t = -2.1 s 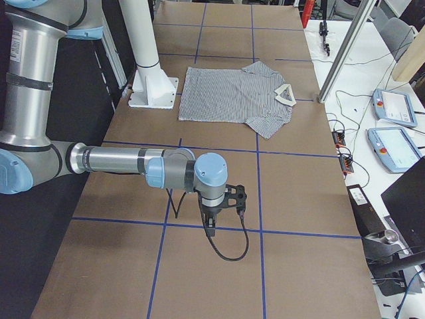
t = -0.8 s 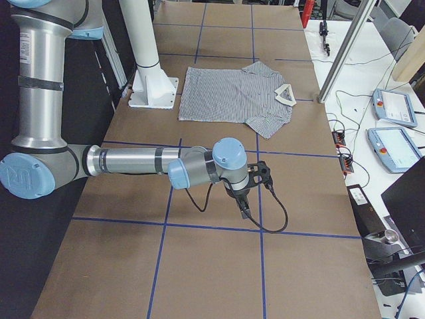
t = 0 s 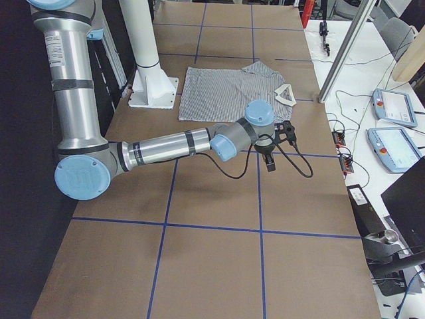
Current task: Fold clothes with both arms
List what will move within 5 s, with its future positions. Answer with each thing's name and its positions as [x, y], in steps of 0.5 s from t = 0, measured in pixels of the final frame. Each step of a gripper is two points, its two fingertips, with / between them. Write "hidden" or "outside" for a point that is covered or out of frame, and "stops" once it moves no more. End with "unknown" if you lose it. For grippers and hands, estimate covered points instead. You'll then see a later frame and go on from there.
robot's right gripper: [263, 150]/[270, 169] [273, 127]/[274, 141] [274, 123]/[274, 132] [273, 128]/[273, 137] [270, 130]/[271, 138] [269, 132]/[269, 140] [269, 135]/[269, 136] [269, 124]/[269, 124] [267, 101]/[267, 101] [266, 96]/[266, 96] [268, 90]/[267, 97]

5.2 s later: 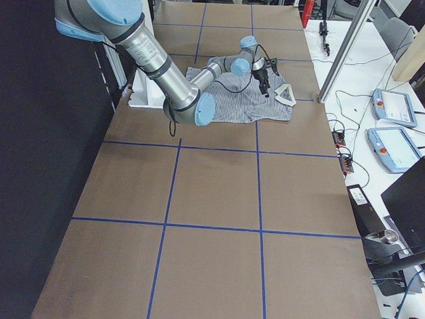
robot's left gripper: outside/[255, 3] [265, 22]/[261, 27] [261, 46]/[261, 50] [259, 58]/[259, 62] [261, 61]/[261, 65] [260, 62]/[261, 66] [260, 63]/[260, 66] [261, 65]/[261, 65] [261, 68]/[261, 68] [259, 77]/[259, 77] [259, 82]/[260, 82]
robot's right gripper: [270, 89]/[270, 99] [273, 105]/[277, 117] [273, 119]/[279, 133] stops

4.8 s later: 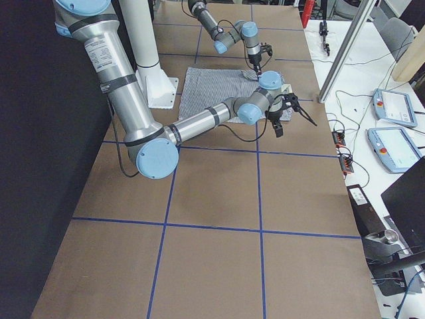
robot's left gripper: [259, 80]/[259, 80] [259, 81]/[260, 83] [253, 70]/[253, 77] [238, 63]/[236, 68] [212, 63]/[211, 68] [195, 67]/[195, 71] [189, 69]/[189, 73] stops
robot's right gripper: [273, 122]/[278, 136] [272, 120]/[278, 134] [260, 106]/[262, 121] [224, 97]/[222, 110] [199, 96]/[194, 109] [195, 97]/[191, 109] stops

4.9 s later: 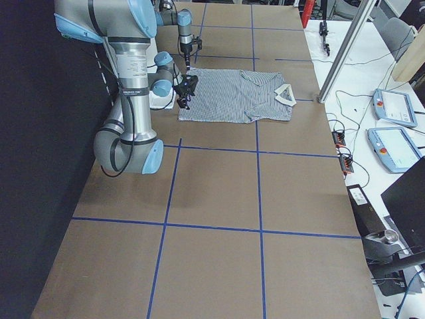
robot's left gripper: [189, 70]/[189, 72] [189, 71]/[189, 71] [188, 71]/[188, 71] [188, 71]/[188, 71] [188, 71]/[188, 71] [187, 66]/[187, 66] [178, 39]/[178, 39] [190, 36]/[190, 36] [216, 38]/[216, 38] [239, 46]/[239, 46] [254, 57]/[254, 57]
robot's right gripper: [194, 97]/[189, 109] [191, 100]/[187, 112] [185, 108]/[180, 119] [182, 113]/[179, 121] [181, 117]/[180, 119] [180, 110]/[180, 110] [173, 88]/[173, 88] [187, 78]/[187, 78] [220, 80]/[220, 80] [247, 93]/[247, 93] [261, 108]/[261, 108]

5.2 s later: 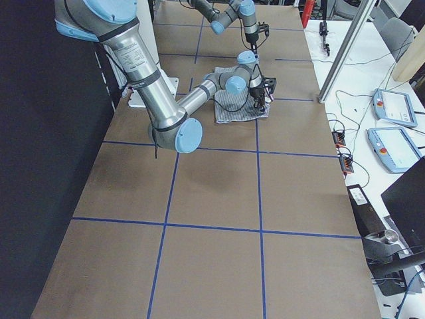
striped polo shirt: [241, 95] [241, 96] [241, 96] [241, 96] [241, 96] [241, 96] [241, 96] [242, 95] [244, 89] [250, 82] [261, 74]
robot's left gripper: [255, 59]/[255, 59] [254, 61]/[254, 61] [253, 57]/[252, 63] [239, 54]/[237, 61] [222, 65]/[222, 69] [217, 69]/[217, 72] [216, 71]/[216, 72] [218, 69]/[218, 69] [238, 58]/[238, 59] [269, 53]/[269, 53] [284, 55]/[284, 55]

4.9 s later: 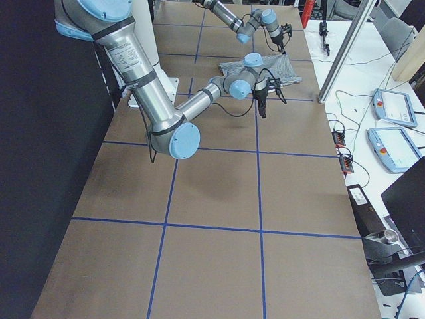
striped polo shirt: [261, 74] [261, 74] [261, 74] [261, 74] [261, 74] [260, 74] [256, 81] [251, 88] [247, 94] [245, 96] [244, 97]
robot's left gripper: [283, 55]/[283, 55] [284, 48]/[283, 53] [283, 43]/[281, 51] stops
robot's right gripper: [264, 105]/[264, 117] [261, 96]/[259, 109] [262, 85]/[257, 93] [260, 84]/[256, 91] [260, 87]/[257, 94] [260, 90]/[258, 92] [259, 91]/[259, 92] [246, 104]/[246, 105] [233, 112]/[233, 112] [232, 115]/[231, 116] [232, 113]/[230, 117]

